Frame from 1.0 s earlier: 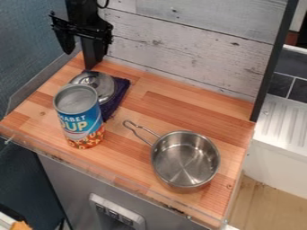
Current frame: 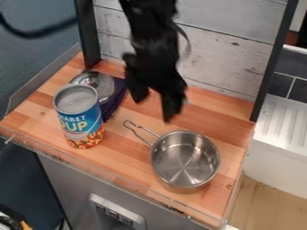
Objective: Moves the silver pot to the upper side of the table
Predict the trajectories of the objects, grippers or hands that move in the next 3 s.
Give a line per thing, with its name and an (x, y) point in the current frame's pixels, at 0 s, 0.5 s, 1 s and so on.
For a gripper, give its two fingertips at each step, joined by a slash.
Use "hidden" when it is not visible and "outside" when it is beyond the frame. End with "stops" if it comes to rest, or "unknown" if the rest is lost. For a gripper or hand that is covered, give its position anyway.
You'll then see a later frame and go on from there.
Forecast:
silver pot with wire handle: (183, 160) (183, 160) (183, 160) (173, 156) (164, 152) (182, 103) (185, 96)
black robot gripper: (138, 102)/(167, 121) (165, 149)/(193, 178) (171, 170)/(197, 200) (176, 177)/(189, 192) (175, 175)/(178, 181) (191, 116)/(195, 123) (193, 105)/(197, 111)

